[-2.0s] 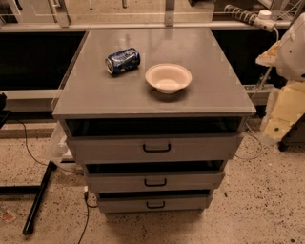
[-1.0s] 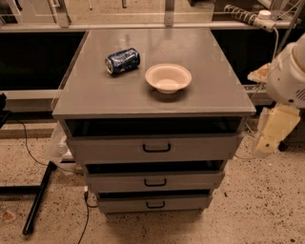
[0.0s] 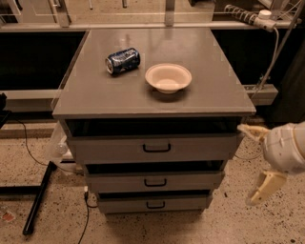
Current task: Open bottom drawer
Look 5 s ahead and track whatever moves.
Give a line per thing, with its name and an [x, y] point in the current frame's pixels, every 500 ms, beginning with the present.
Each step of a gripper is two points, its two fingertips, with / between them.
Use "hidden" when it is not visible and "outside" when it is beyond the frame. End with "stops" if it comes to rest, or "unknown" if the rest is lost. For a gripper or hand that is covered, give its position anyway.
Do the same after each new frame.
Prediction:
robot gripper with yellow fingers: [238, 127]/[250, 203] [236, 128]/[250, 204] [233, 133]/[247, 207] [229, 149]/[240, 218] [225, 165]/[232, 229] [222, 176]/[226, 237] [219, 178]/[223, 236] [217, 182]/[219, 236] [213, 186]/[214, 236] [207, 190]/[209, 238] [203, 191]/[204, 239]

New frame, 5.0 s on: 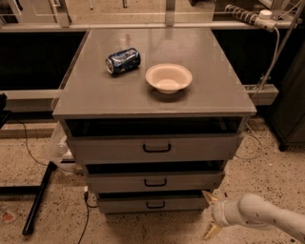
robot gripper with yellow fingers: [203, 191]/[204, 239] [191, 197]/[195, 242] [186, 196]/[191, 241] [185, 194]/[189, 236] [187, 192]/[188, 232] [189, 191]/[188, 227] [190, 190]/[187, 224] [191, 190]/[188, 224] [191, 191]/[185, 219] [187, 192]/[184, 210] [186, 195]/[185, 209]

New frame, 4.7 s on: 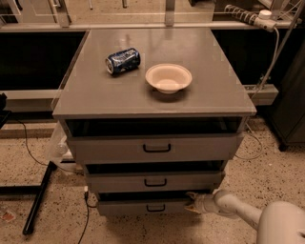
gray drawer with black handle: [155, 204] [155, 205] [155, 206] [155, 206] [155, 206] [155, 208] [155, 209] [155, 211] stops
robot gripper with yellow fingers: [186, 193]/[184, 207] [186, 196]/[185, 209] [186, 197]/[185, 212] [186, 196]/[184, 214] [186, 195]/[184, 216] [186, 200]/[184, 218] [186, 204]/[185, 219] [186, 207]/[185, 220] [186, 209]/[186, 221] [186, 210]/[186, 221] [187, 208]/[187, 231]

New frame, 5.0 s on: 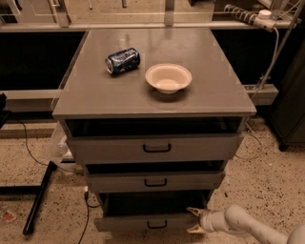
gray drawer with black handle: [155, 212] [155, 214] [155, 216] [155, 218] [155, 220] stops
robot gripper with yellow fingers: [187, 208]/[187, 231] [187, 213]/[187, 227] [188, 217]/[188, 228] [189, 221]/[189, 232] [190, 225]/[190, 235] [190, 224]/[189, 234] [190, 222]/[190, 239] [190, 222]/[191, 242] [191, 226]/[191, 239] [191, 229]/[192, 241] [192, 233]/[192, 242]

